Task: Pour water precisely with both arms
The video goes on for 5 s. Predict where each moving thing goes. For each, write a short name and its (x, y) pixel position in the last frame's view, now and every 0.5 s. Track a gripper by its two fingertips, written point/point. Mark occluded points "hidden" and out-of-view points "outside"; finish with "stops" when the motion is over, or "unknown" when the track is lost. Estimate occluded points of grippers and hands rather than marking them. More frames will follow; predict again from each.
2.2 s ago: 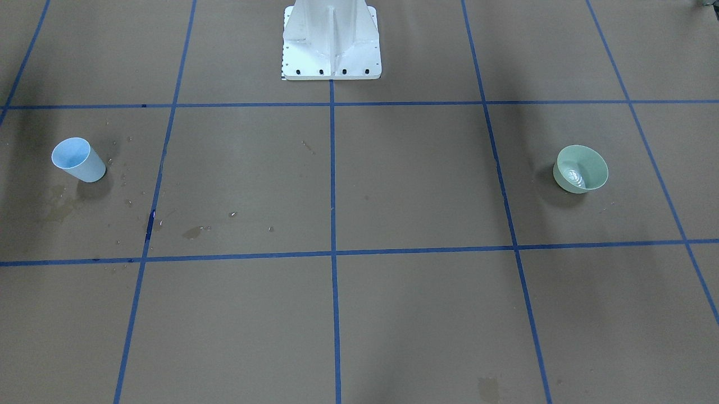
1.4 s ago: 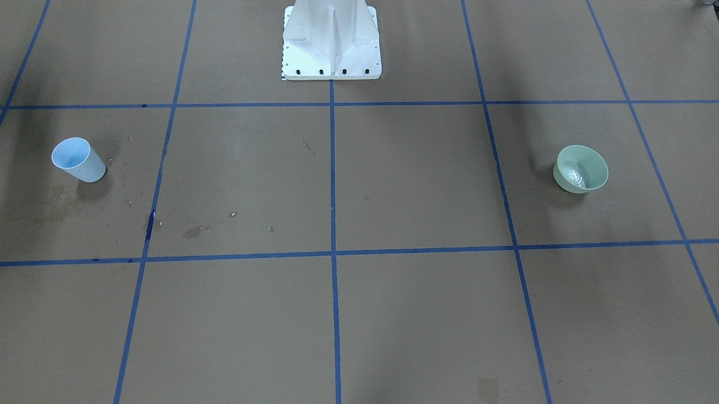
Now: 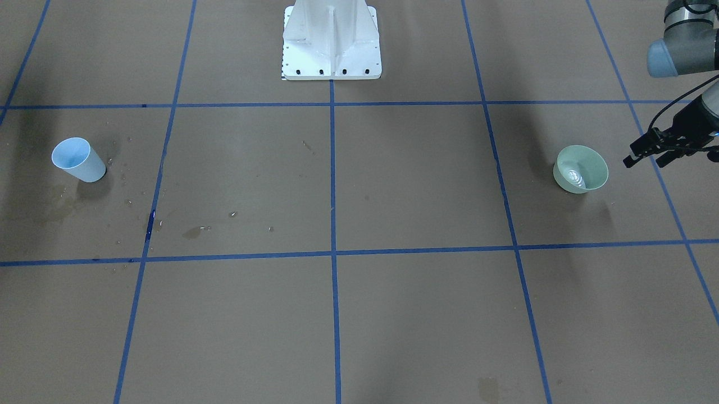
pale green bowl: (581, 169) (581, 169) (581, 169) (581, 169) (574, 166) (559, 164) (483, 177) (411, 191) (348, 206) (332, 210) (330, 211)
robot's left gripper: (656, 165)/(625, 165) (628, 163)/(598, 162) (616, 162)/(586, 159) (608, 163)/(586, 162) (597, 164)/(592, 164) (584, 162)/(584, 162) (542, 173)/(541, 173) (427, 183)/(426, 183) (371, 198)/(370, 199) (354, 202)/(353, 203) (372, 199)/(340, 207)

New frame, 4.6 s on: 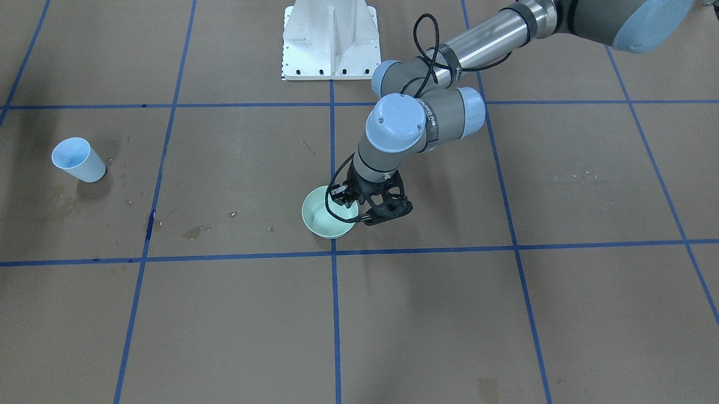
robot's left gripper: (355, 202)/(351, 203) (380, 199)/(342, 209) (428, 195)/(386, 207) (461, 191)/(420, 203) (478, 192)/(437, 205) (490, 191)/(450, 205) stops
robot's right gripper: outside outside outside (20, 105)/outside (69, 119)/(27, 107) (98, 127)/(60, 115) (103, 141)/(64, 131) (98, 147)/(58, 138) (102, 155)/(62, 146) (103, 160)/(63, 151) (105, 162)/(65, 154)

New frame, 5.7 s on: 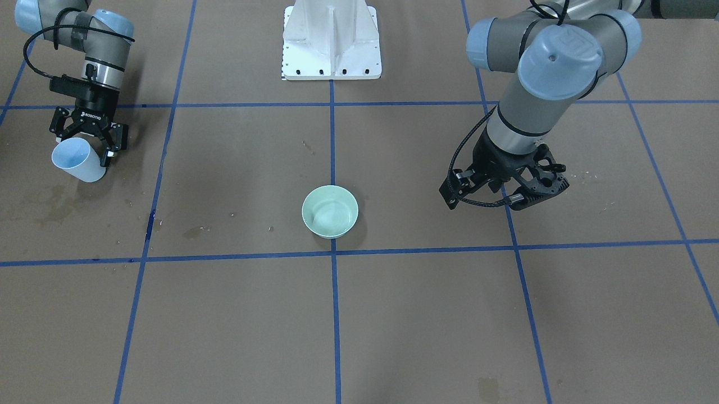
light blue cup: (80, 160) (76, 161) (71, 162) (64, 166) (57, 169) (88, 169) (122, 169) (164, 168) (217, 165) (269, 162) (290, 168)
robot's left gripper: (491, 190)/(451, 204) (491, 189)/(451, 204) (490, 189)/(451, 204) (490, 189)/(451, 204) (490, 189)/(450, 204) (491, 189)/(451, 204) (492, 189)/(453, 203) (507, 189)/(467, 202) (571, 192)/(526, 198) (621, 191)/(574, 193) (634, 180)/(587, 182)
robot's right gripper: (101, 164)/(61, 155) (95, 167)/(55, 157) (91, 170)/(53, 160) (86, 174)/(55, 165) (78, 180)/(45, 172) (90, 180)/(54, 179) (139, 174)/(104, 181) (183, 162)/(151, 175) (230, 157)/(202, 174) (282, 153)/(257, 170) (299, 153)/(276, 169)

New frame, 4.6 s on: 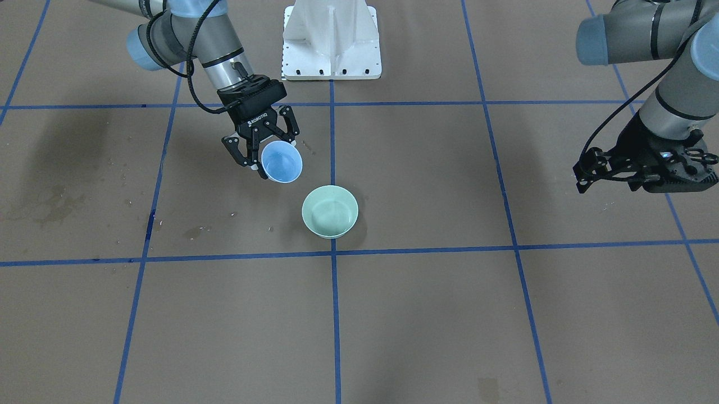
light blue cup: (281, 162) (293, 171) (303, 177) (310, 181) (314, 183) stops
robot's left gripper: (627, 188)/(580, 189) (634, 180)/(587, 181) (636, 179)/(588, 181) (637, 179)/(589, 180) (637, 179)/(590, 180) stops
robot's right gripper: (289, 152)/(265, 169) (302, 156)/(279, 172) (301, 161)/(280, 178) (309, 162)/(289, 180) (310, 164)/(290, 182) (307, 162)/(289, 181) (306, 161)/(288, 180) (303, 161)/(285, 180) (305, 159)/(287, 178) (310, 160)/(292, 178) (312, 159)/(295, 177)

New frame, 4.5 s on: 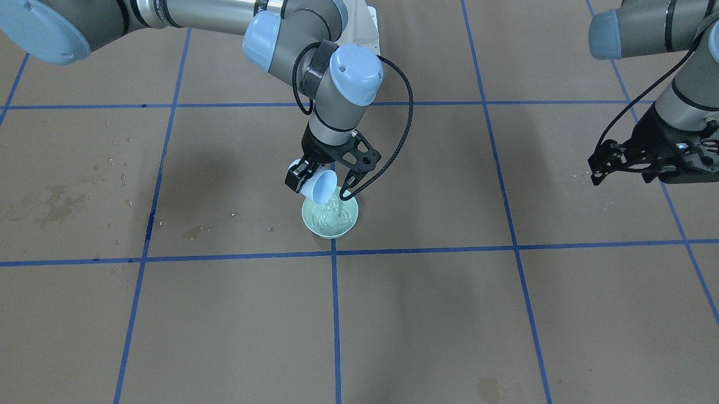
light blue cup: (319, 183) (318, 182) (316, 182) (301, 179) (268, 177) (161, 184) (55, 190) (2, 193) (7, 194) (12, 194) (17, 194)
robot's right gripper: (310, 160)/(292, 178) (312, 159)/(295, 177) (309, 158)/(290, 176) (310, 153)/(287, 171) (287, 160)/(258, 178) (191, 175)/(153, 185) (53, 198)/(8, 193) outside outside (29, 204)/outside (37, 207)/(6, 198)

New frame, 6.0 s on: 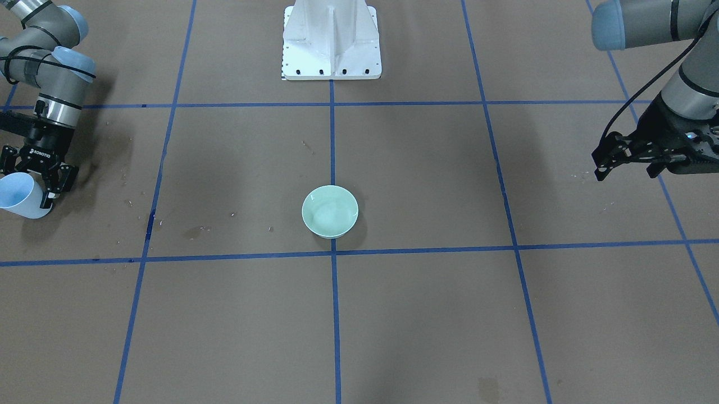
robot's left gripper: (647, 175)/(599, 177) (647, 175)/(599, 177) (647, 174)/(599, 177) (647, 174)/(599, 176) (647, 174)/(599, 176) (649, 171)/(601, 173) (648, 170)/(600, 171) (608, 173)/(563, 176) (512, 170)/(472, 171) (436, 186)/(399, 185) (390, 208)/(355, 206)
robot's right gripper: (43, 206)/(12, 197) (43, 206)/(10, 197) (50, 203)/(9, 193) (45, 200)/(4, 189) (36, 186)/outside (40, 176)/outside (47, 162)/outside (17, 168)/outside outside outside outside

